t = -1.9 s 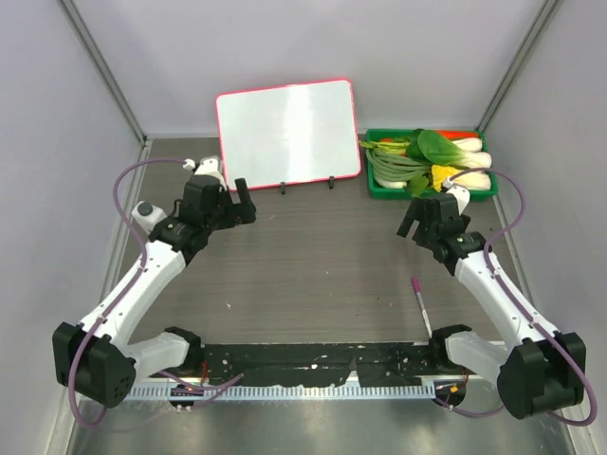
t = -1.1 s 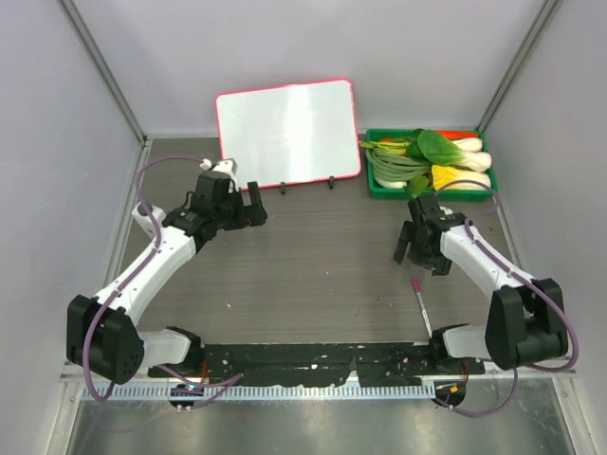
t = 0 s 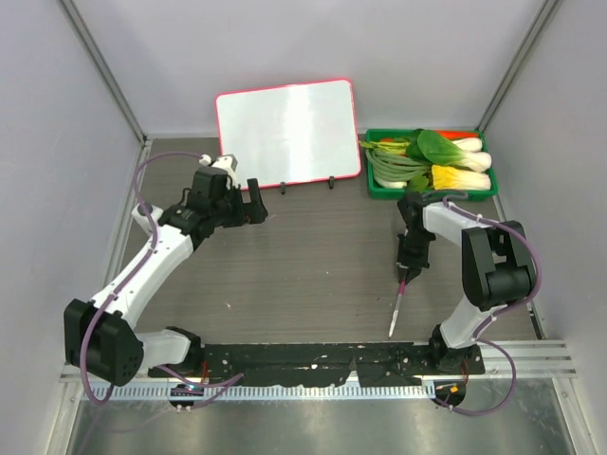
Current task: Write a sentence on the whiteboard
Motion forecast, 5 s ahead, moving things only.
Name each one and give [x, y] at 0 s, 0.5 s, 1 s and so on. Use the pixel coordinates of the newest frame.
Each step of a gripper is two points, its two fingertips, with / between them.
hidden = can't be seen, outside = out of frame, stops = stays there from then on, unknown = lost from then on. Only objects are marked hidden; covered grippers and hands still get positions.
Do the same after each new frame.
white marker with magenta cap: [397, 307] [373, 286] [361, 270] [353, 247] [345, 224] [345, 208] [351, 203] [354, 198] [351, 197] [354, 202] [356, 205]
robot's left gripper: [234, 216]/[266, 212] [234, 215]/[266, 211] [234, 218]/[266, 215] [233, 220]/[265, 218] [248, 221]/[278, 220] [318, 230]/[339, 231] [335, 230]/[348, 231] [345, 230]/[347, 230] [339, 228]/[340, 229] [337, 237]/[338, 238] [339, 242]/[339, 242]
robot's right gripper: [403, 284]/[405, 284] [378, 259]/[380, 260] [356, 249]/[378, 250] [355, 260]/[356, 260] [344, 217]/[345, 217] [348, 195]/[349, 195] [357, 189]/[357, 190] [351, 184]/[366, 196] [349, 186]/[366, 194] [342, 207]/[346, 204] [336, 222]/[338, 218]

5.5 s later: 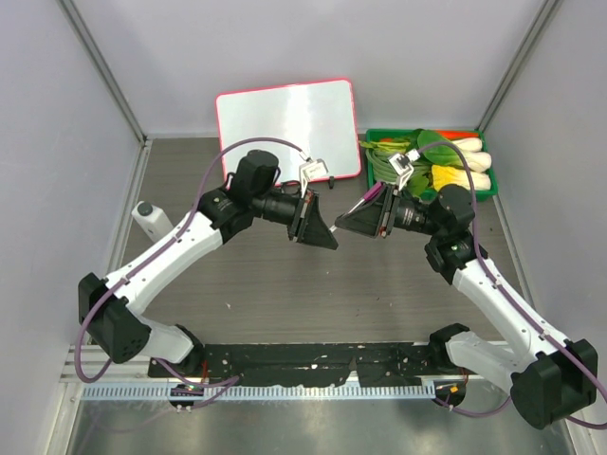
white marker with magenta cap: [357, 207] [355, 210] [355, 213] [352, 206] [349, 195] [360, 192] [366, 201] [367, 207] stops
robot's left gripper: [337, 244]/[337, 245] [335, 248]/[335, 249] [334, 250]/[334, 251] [314, 238]/[329, 252] [247, 230]/[276, 231] [238, 256]/[269, 253] [248, 250]/[278, 245] [263, 216]/[290, 211] [272, 200]/[288, 199] [281, 194]/[283, 194] [276, 203]/[278, 203]
robot's right gripper: [336, 222]/[336, 219] [335, 222]/[335, 220] [336, 226]/[336, 225] [337, 224]/[337, 224] [337, 190]/[340, 191] [352, 193]/[354, 194] [356, 201]/[359, 201] [358, 209]/[360, 210] [359, 210]/[362, 211] stops

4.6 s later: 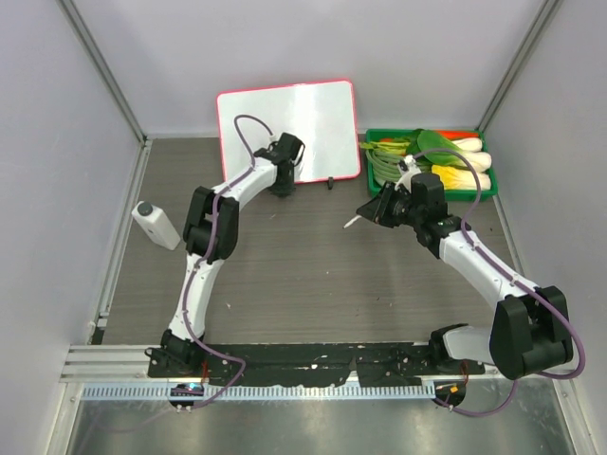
pink-framed whiteboard: [288, 134] [286, 146] [283, 174] [282, 194] [285, 207] [289, 219] [292, 229] stops
robot's left gripper: [281, 194]/[283, 194] [275, 206]/[277, 206] [273, 238]/[275, 238] [270, 260]/[272, 260] [277, 276]/[279, 276] [293, 289]/[295, 289] [295, 300]/[297, 301] [281, 299]/[307, 310] [279, 280]/[314, 291] [232, 247]/[267, 242] [204, 271]/[233, 254]

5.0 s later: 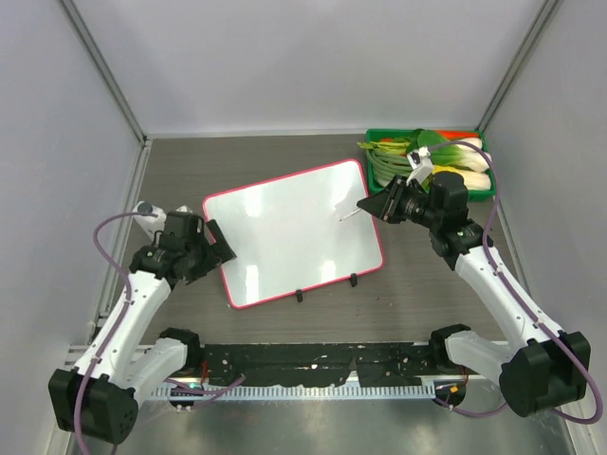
pink-framed whiteboard: [294, 233] [294, 233] [297, 231] [311, 214] [318, 210] [327, 207] [330, 205] stops
white marker with magenta cap: [366, 206] [365, 205] [363, 202] [363, 202] [363, 202] [364, 202] [365, 202] [365, 202] [366, 202] [375, 206] [394, 210]
robot's left gripper: [205, 271]/[233, 254] [221, 271]/[244, 255] [226, 262]/[244, 251] [249, 244]/[250, 244] [257, 245]/[258, 245] [267, 240]/[269, 239] [261, 239]/[271, 238] [241, 242]/[264, 238] [218, 237]/[245, 228] [253, 240]/[284, 239] [302, 261]/[334, 266]
robot's right gripper: [359, 203]/[362, 204] [359, 203]/[361, 203] [358, 199]/[360, 199] [358, 199]/[360, 200] [358, 199]/[360, 200] [359, 199]/[361, 200] [360, 199]/[362, 199] [360, 199]/[362, 199] [361, 199]/[363, 199] [368, 204]/[370, 204] [387, 208]/[390, 209]

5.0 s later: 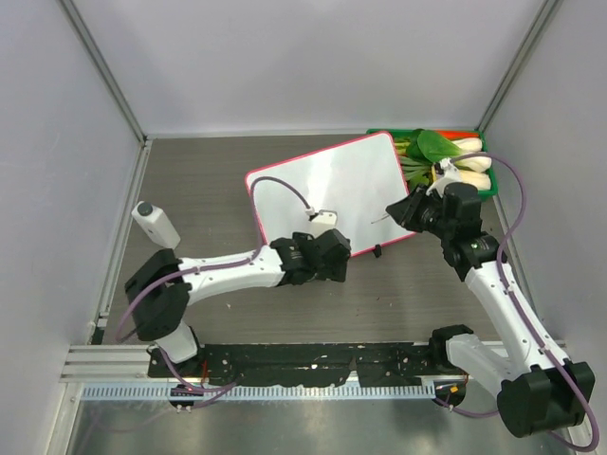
pink-framed whiteboard: [332, 206] [332, 206] [332, 206] [332, 205] [335, 200] [333, 211] [339, 238] [341, 248] stops
white marker with magenta cap: [396, 210] [405, 213] [407, 213] [406, 213] [404, 213] [395, 210] [388, 204] [384, 205] [382, 206] [375, 208] [367, 210]
robot's left gripper: [308, 264]/[340, 268] [332, 272]/[362, 278] [328, 281]/[355, 285] [317, 274]/[340, 275] [319, 266]/[321, 266] [310, 278]/[313, 278] [315, 308]/[318, 308] [313, 318]/[318, 318] [298, 319]/[330, 331] [300, 254]/[335, 264] [325, 229]/[347, 243]
robot's right gripper: [389, 209]/[392, 209] [398, 211]/[401, 212] [400, 210]/[403, 211] [399, 210]/[402, 211] [396, 211]/[400, 212] [388, 207]/[391, 208] [382, 200]/[385, 201] [378, 202]/[381, 202] [376, 202]/[379, 202] [370, 204]/[372, 204] [358, 209]/[359, 209]

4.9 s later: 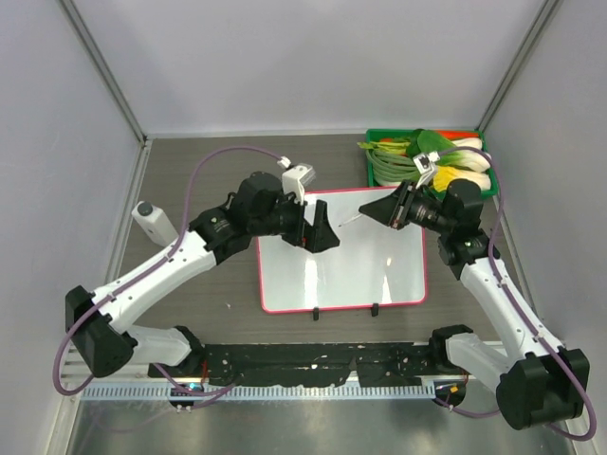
white marker with magenta cap: [366, 210] [370, 207] [370, 207] [369, 201] [371, 198] [373, 199] [373, 200] [374, 202] [376, 207] [381, 207] [385, 207]
robot's left gripper: [314, 229]/[340, 241] [348, 227]/[359, 236] [351, 232]/[355, 237] [352, 236]/[354, 237] [352, 235]/[353, 236] [353, 237]/[354, 238] [353, 237]/[354, 238] [324, 223]/[342, 233] [225, 209]/[252, 200] [245, 231]/[262, 218] [248, 224]/[264, 213]
robot's right gripper: [361, 208]/[362, 208] [356, 212]/[357, 211] [357, 208]/[358, 207] [356, 209]/[358, 208] [355, 211]/[358, 208] [348, 213]/[348, 211] [346, 215]/[346, 214] [347, 218]/[347, 217] [355, 216]/[356, 216] [360, 217]/[362, 216] [366, 215]/[368, 215]

